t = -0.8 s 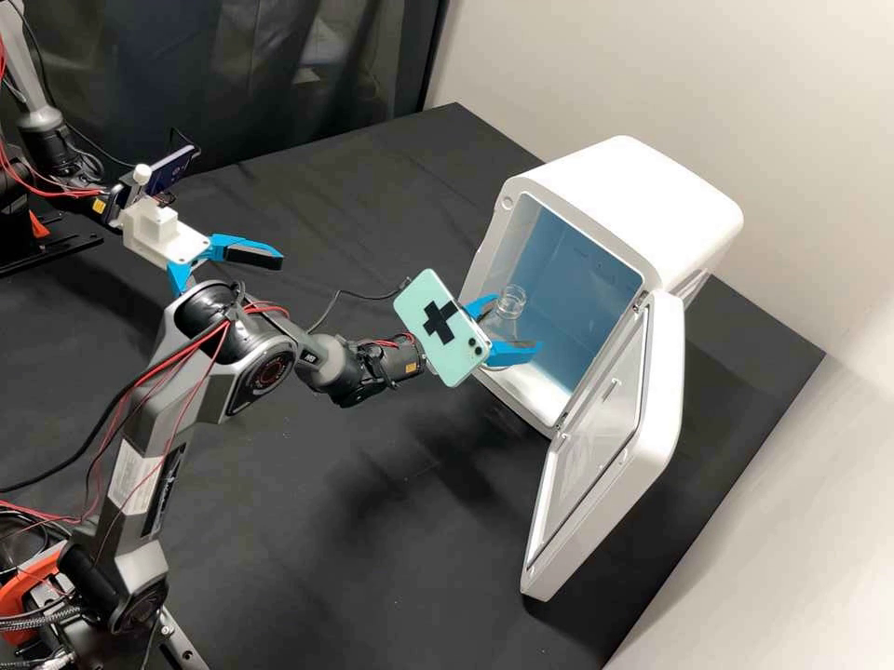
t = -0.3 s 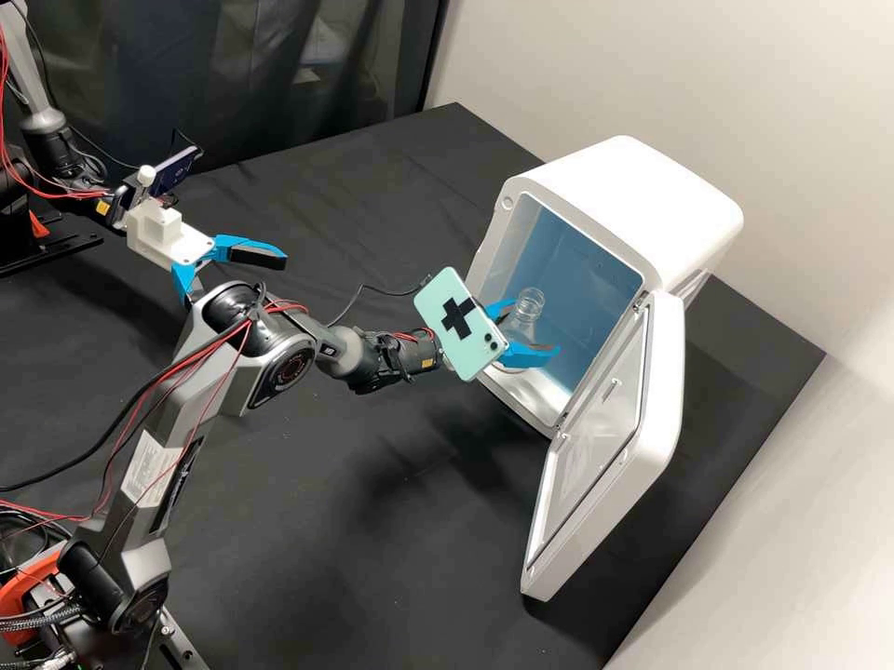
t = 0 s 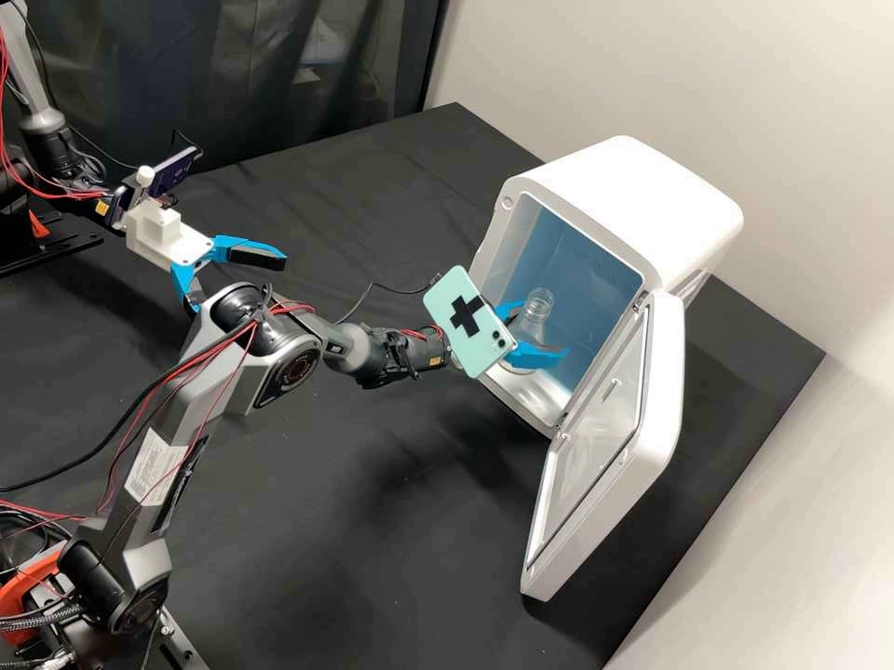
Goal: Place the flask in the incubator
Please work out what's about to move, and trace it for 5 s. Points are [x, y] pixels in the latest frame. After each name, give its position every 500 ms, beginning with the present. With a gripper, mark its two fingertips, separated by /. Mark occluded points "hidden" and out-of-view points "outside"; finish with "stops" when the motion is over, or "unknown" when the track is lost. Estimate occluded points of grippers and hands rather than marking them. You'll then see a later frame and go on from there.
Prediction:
clear glass flask: [525, 336] [527, 319] [519, 314] [511, 323] [517, 335] [527, 346] [532, 353] stops
robot's right gripper: [540, 350] [551, 340] [544, 326] [530, 325] [525, 335] [525, 345] [536, 350] [542, 362] [542, 366] [544, 370] [546, 376]

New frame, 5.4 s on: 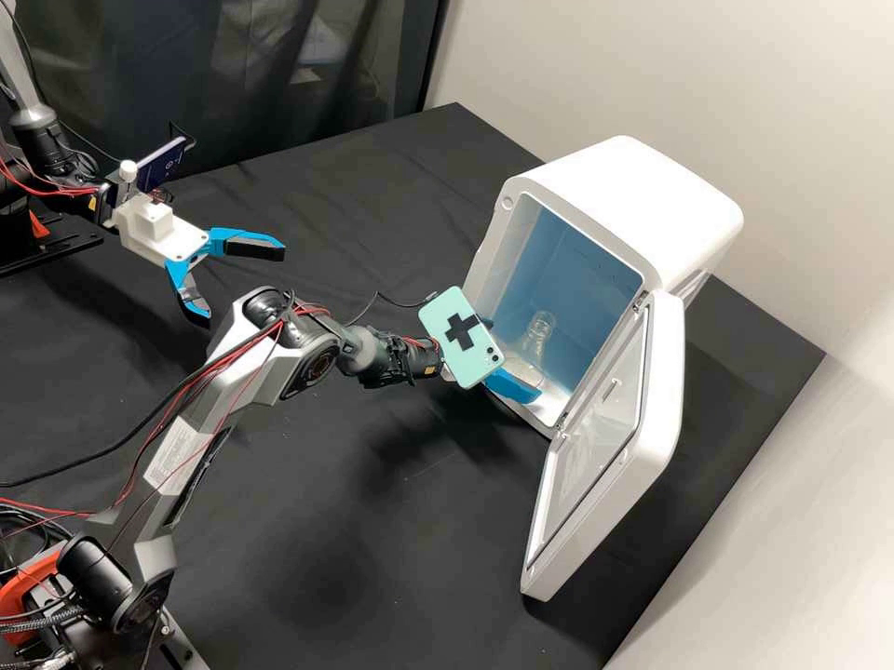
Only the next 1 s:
robot's left gripper: [201, 314]/[276, 248] [203, 312]/[277, 246] [211, 275]/[279, 210]

